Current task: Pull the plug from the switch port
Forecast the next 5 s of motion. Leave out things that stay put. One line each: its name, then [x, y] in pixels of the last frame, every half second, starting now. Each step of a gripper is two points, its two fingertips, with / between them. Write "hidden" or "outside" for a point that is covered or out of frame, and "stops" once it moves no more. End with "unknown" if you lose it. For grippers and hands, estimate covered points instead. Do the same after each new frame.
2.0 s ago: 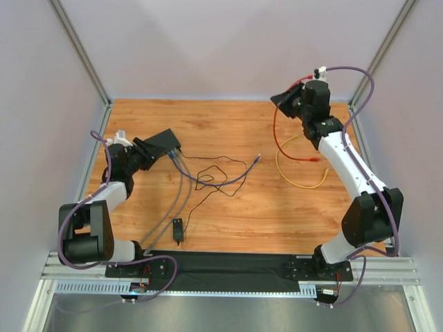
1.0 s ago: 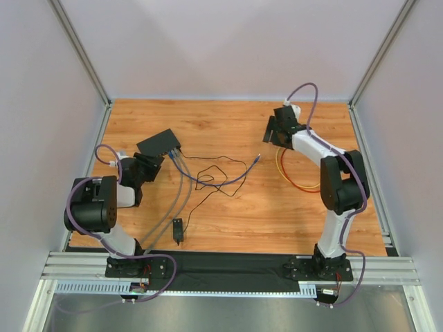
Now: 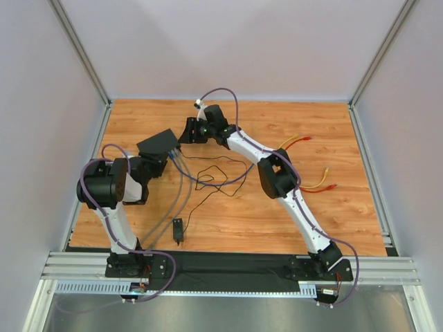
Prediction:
robot's left gripper: [166, 160]/[167, 154] [166, 160]/[167, 154] [162, 164]/[163, 157] [161, 164]/[161, 157] [160, 164]/[161, 157] [160, 164]/[161, 158] [162, 159]/[163, 153] [158, 150]/[161, 146] [160, 150]/[165, 145] [162, 141]/[171, 138] [161, 148]/[170, 148]
robot's right gripper: [180, 141]/[188, 141] [178, 142]/[183, 142] [176, 144]/[178, 145] [176, 157]/[177, 158] [177, 165]/[178, 165] [176, 157]/[181, 158] [177, 153]/[181, 154] [175, 153]/[177, 154] stops

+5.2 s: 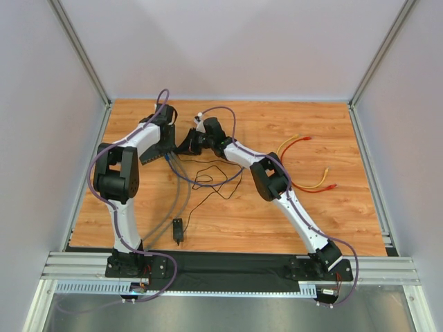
black power cord with adapter: [206, 193] [206, 193] [207, 193] [210, 193] [217, 194] [219, 196] stops
robot's left gripper: [160, 149]/[169, 149] [162, 150]/[171, 150] [161, 148]/[171, 149] [161, 153]/[171, 153] [160, 149]/[171, 149] [153, 152]/[164, 151] [147, 150]/[158, 147] [147, 147]/[157, 144] [148, 145]/[159, 141] [140, 123]/[150, 119] [149, 135]/[156, 131]
robot's right gripper: [176, 152]/[176, 153] [176, 153]/[176, 153] [178, 157]/[178, 157] [192, 156]/[193, 156] [234, 148]/[235, 148] [253, 157]/[267, 159] [189, 144]/[200, 143] [178, 153]/[181, 153] [175, 156]/[179, 156] [170, 152]/[175, 153] [170, 151]/[175, 152]

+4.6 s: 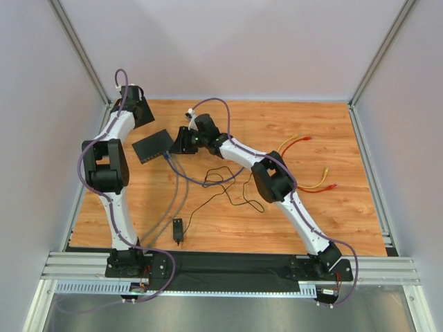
black network switch: [154, 146] [155, 147] [157, 152] [162, 153] stops
robot's left gripper: [143, 124]/[152, 120] [150, 135]/[157, 132] [152, 142]/[159, 139] [152, 138]/[159, 135] [163, 139]/[170, 136] [166, 146]/[172, 143] [167, 146]/[172, 144] [166, 146]/[173, 143] [163, 149]/[172, 149] [163, 152]/[173, 153] [164, 152]/[174, 153]
robot's right gripper: [170, 152]/[175, 153] [169, 150]/[174, 151] [171, 155]/[175, 156] [175, 155]/[179, 157] [180, 154]/[184, 155] [180, 155]/[184, 156] [178, 155]/[181, 156] stops

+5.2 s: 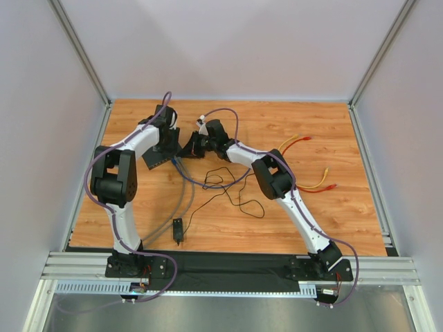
black power cord with adapter: [219, 199] [219, 199] [219, 199] [219, 199] [227, 201] [234, 204] stops
gray ethernet cable: [187, 208] [187, 208] [187, 209] [187, 212] [195, 211] [204, 210] stops
robot's right gripper: [179, 156]/[179, 156] [179, 156]/[179, 156] [179, 156]/[179, 156] [182, 159]/[182, 159] [212, 156]/[212, 156] [239, 161]/[241, 161] [226, 142]/[237, 144] [193, 149]/[199, 150] [177, 152]/[182, 153] [172, 153]/[176, 154] [172, 153]/[175, 154]

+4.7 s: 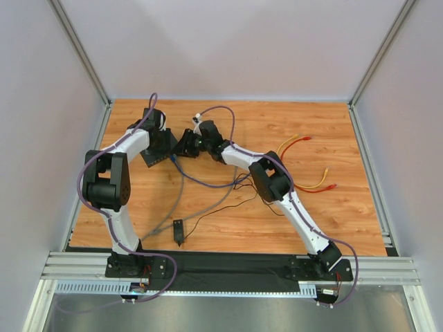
gray ethernet cable: [175, 206] [175, 206] [175, 206] [174, 205] [174, 205] [174, 205] [176, 205] [176, 206] [177, 207] [190, 205] [206, 203]
robot's right gripper: [171, 152]/[176, 154] [173, 153]/[175, 155] [174, 153]/[175, 154] [175, 153]/[175, 154] [175, 153]/[175, 154] [175, 153]/[175, 154] [177, 153]/[177, 154] [178, 154]/[178, 154] [180, 157]/[181, 157] [211, 151]/[211, 151] [232, 157]/[232, 157]

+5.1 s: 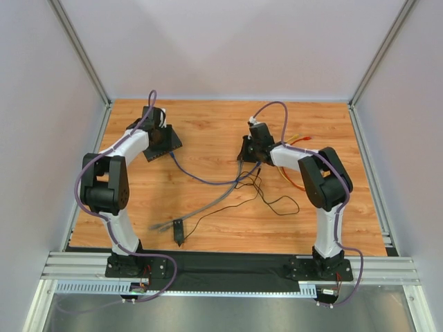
robot's left gripper: [158, 150]/[170, 150] [156, 150]/[168, 149] [153, 151]/[166, 150] stops
robot's right gripper: [239, 159]/[240, 159] [248, 160]/[258, 160] [233, 156]/[252, 159] [196, 142]/[207, 146] [173, 149]/[180, 151] [172, 149]/[176, 151] [171, 150]/[174, 151] stops

